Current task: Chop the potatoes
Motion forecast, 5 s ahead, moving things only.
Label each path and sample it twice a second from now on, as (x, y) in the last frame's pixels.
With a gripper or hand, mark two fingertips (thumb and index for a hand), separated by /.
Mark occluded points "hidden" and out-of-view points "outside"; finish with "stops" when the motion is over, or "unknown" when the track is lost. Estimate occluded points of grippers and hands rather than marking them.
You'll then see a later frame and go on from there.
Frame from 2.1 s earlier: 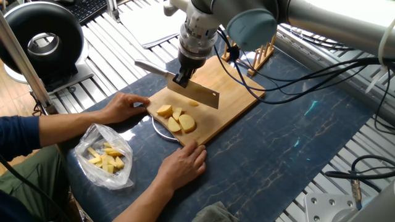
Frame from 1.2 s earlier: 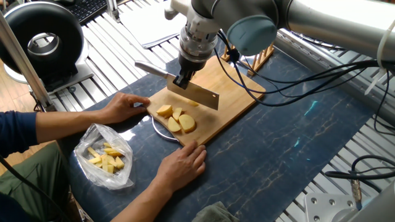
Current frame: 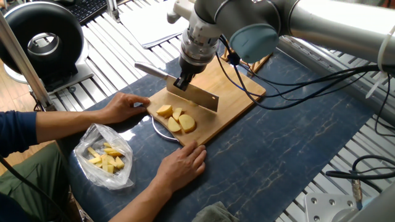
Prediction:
steel cleaver: (183, 90) (185, 88) (187, 85) (185, 84) (182, 87) (181, 89) (180, 89) (180, 90) (183, 87) (188, 78) (187, 69)
gripper: (183, 88)/(183, 88) (183, 88)/(184, 88) (187, 82)/(188, 81) (183, 84)/(184, 84) (181, 86)/(181, 86) (181, 87)/(181, 87) (181, 88)/(181, 88) (181, 89)/(181, 89) (183, 87)/(183, 87) (187, 75)/(187, 75) (185, 68)/(186, 68)

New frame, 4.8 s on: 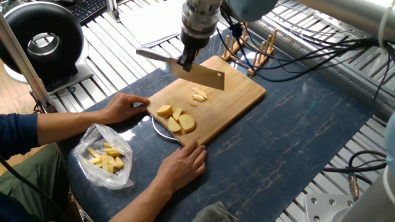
steel cleaver: (188, 71) (185, 66) (182, 63) (177, 60) (175, 59) stops
hand on the left: (146, 109)/(150, 101) (146, 109)/(149, 102) (143, 101)/(148, 93) (139, 88)/(147, 78) (159, 65)/(164, 57) (179, 72)/(180, 64) (181, 76)/(185, 70) (181, 81)/(186, 77) (184, 80)/(188, 75) (187, 80)/(190, 75) (188, 81)/(195, 79)
gripper: (186, 70)/(187, 70) (183, 66)/(183, 66) (184, 59)/(184, 59) (178, 57)/(178, 57) (173, 57)/(173, 57) stops

